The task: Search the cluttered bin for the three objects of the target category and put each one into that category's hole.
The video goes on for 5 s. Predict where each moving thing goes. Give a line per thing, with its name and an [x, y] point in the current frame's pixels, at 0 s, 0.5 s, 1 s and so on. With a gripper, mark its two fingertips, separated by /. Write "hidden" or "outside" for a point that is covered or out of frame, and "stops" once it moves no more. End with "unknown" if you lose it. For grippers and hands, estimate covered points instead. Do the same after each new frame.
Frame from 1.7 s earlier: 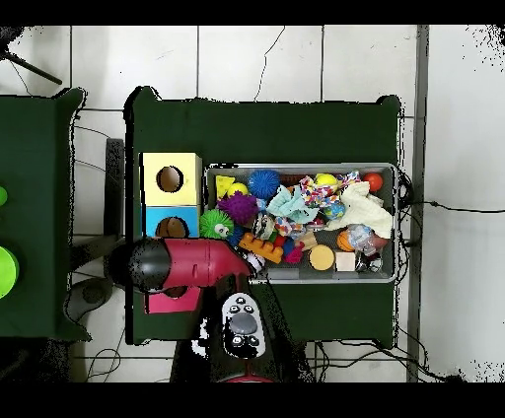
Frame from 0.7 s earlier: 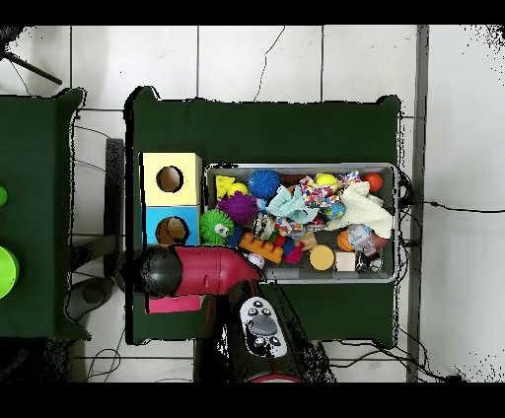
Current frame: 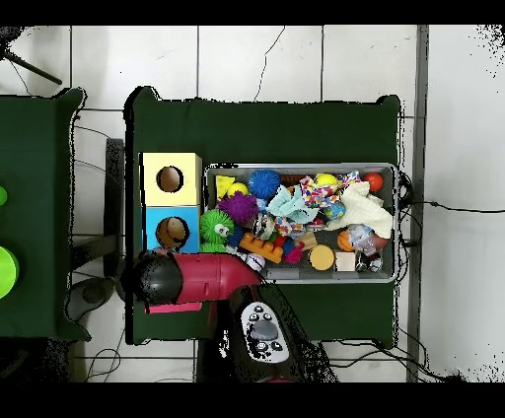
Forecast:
brown toy animal: [193, 263] [191, 266] [192, 268] [193, 271] [193, 275] [192, 281] [188, 292] [182, 298] [179, 299] [177, 294] [177, 293]
plain green spiky ball: [214, 256] [214, 257] [215, 258] [215, 259] [215, 263] [215, 268] [215, 281] [215, 284] stops
gripper: [168, 255]/[170, 255] [169, 257]/[171, 257] [183, 259]/[184, 259] [189, 262]/[190, 262] [193, 265]/[194, 265] [194, 273]/[196, 273] [188, 288]/[190, 288] [178, 295]/[179, 295] [178, 292]/[179, 293] [179, 285]/[180, 286] [179, 283]/[181, 283]

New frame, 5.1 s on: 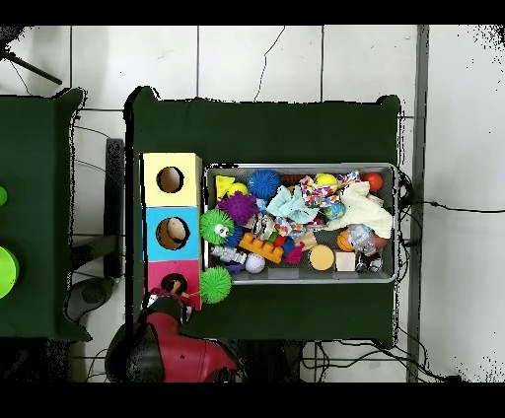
gripper: [179, 282]/[181, 283] [173, 274]/[186, 279] [173, 274]/[186, 279] [173, 275]/[187, 279] [180, 273]/[180, 273] [178, 274]/[178, 274] [185, 268]/[185, 268] [187, 267]/[187, 267] [186, 265]/[191, 267] stops

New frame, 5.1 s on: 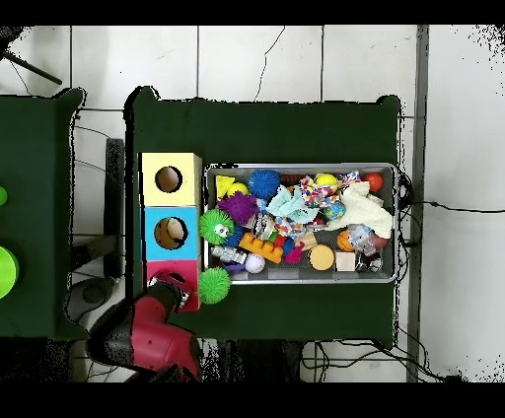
brown toy animal: [173, 288] [173, 288] [174, 287] [174, 288] [176, 290] [180, 292] [182, 293] [181, 292] [179, 292] [176, 291] [175, 287]
plain green spiky ball: [213, 285] [214, 290] [217, 290] [219, 291] [226, 311] [234, 339] hidden hidden hidden hidden hidden
gripper: [187, 267]/[192, 269] [189, 272]/[193, 276] [195, 273]/[195, 273] [196, 274]/[196, 274] [188, 288]/[188, 288] [205, 295]/[205, 295] [215, 296]/[215, 296] [217, 296]/[217, 296] [210, 299]/[210, 299] [198, 301]/[198, 301] [185, 276]/[185, 276]

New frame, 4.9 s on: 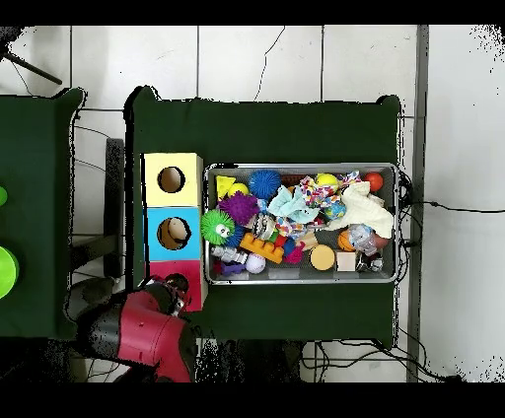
gripper: [186, 281]/[186, 281] [186, 271]/[186, 271] [194, 273]/[194, 273] [184, 285]/[184, 285] [183, 286]/[183, 286] [183, 285]/[184, 285] [181, 284]/[184, 285] [181, 284]/[183, 285] [176, 285]/[180, 287] [178, 275]/[185, 279] [179, 273]/[188, 278]

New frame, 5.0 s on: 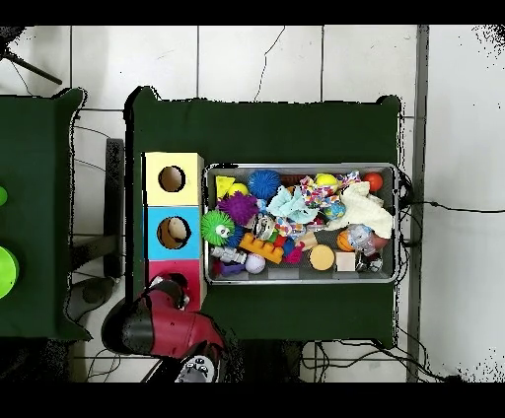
gripper: [178, 274]/[187, 280] [171, 282]/[182, 290] [166, 289]/[180, 299] [178, 286]/[191, 295] [230, 275]/[242, 286] [248, 275]/[261, 285] [256, 272]/[270, 279] [269, 279]/[283, 284] [267, 279]/[280, 283] [263, 268]/[277, 272] [265, 249]/[279, 253]

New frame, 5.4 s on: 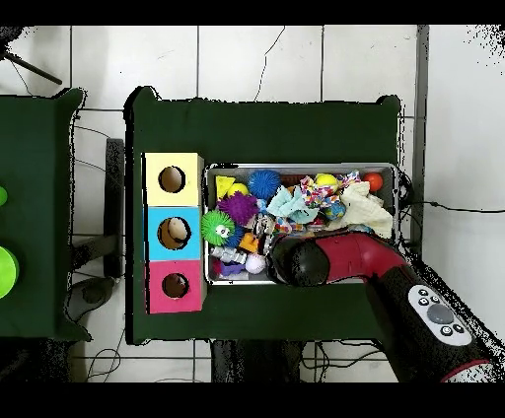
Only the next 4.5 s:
gripper: [267, 240]/[282, 244] [278, 223]/[292, 226] [299, 219]/[313, 221] [316, 220]/[330, 222] [330, 206]/[345, 207] [331, 179]/[347, 178] [321, 161]/[338, 159] [326, 162]/[342, 160] [342, 173]/[358, 171] [352, 186]/[366, 183]

